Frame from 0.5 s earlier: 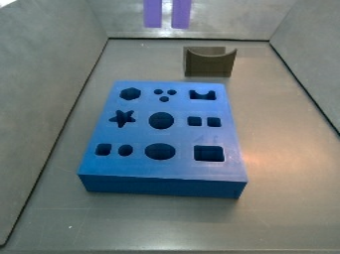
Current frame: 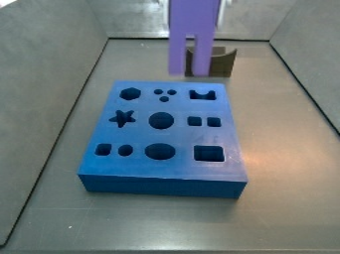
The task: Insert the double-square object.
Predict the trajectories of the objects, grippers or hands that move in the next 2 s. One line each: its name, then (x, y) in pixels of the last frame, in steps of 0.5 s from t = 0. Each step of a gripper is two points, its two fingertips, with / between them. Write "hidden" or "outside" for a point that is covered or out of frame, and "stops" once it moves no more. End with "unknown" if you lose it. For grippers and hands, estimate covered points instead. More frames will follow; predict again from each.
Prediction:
purple double-square peg: (192, 31) (201, 64) (205, 83) (209, 92) (209, 104)
robot gripper: (168, 27)/(219, 28) (176, 64)/(225, 66) (183, 83)/(228, 85) (188, 93)/(231, 95) (188, 105)/(229, 108)

